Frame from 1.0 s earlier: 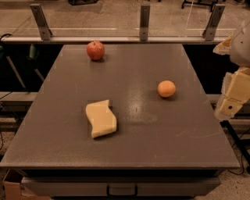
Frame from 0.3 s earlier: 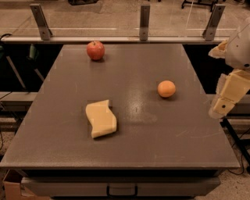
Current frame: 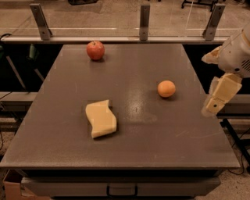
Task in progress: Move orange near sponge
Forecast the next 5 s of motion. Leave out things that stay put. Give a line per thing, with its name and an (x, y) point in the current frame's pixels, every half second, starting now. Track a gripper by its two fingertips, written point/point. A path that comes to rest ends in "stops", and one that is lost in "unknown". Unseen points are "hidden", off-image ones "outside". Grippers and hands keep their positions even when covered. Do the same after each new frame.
orange: (166, 89) (166, 89) (166, 89) (166, 89) (166, 88) (165, 86) (166, 82) (156, 84) (130, 87) (115, 92) (111, 95)
yellow sponge: (101, 119) (101, 119) (101, 119) (101, 119) (101, 119) (101, 119) (101, 119) (101, 119) (101, 119) (101, 120) (99, 123)
robot gripper: (205, 113)/(202, 59) (194, 109)/(193, 62) (181, 108)/(181, 65) (169, 109)/(171, 72) (161, 101)/(162, 78) (158, 93)/(158, 79) (159, 89)/(159, 75) (149, 91)/(149, 77) (123, 94)/(122, 80) (108, 99)/(108, 84) (104, 102)/(104, 88)

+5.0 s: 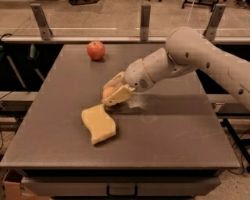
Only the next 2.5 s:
robot gripper: (104, 102)/(104, 88) (104, 103)/(104, 89) (105, 108)/(105, 85) (114, 111)/(115, 74) (135, 103)/(140, 57) (148, 97)/(157, 45)

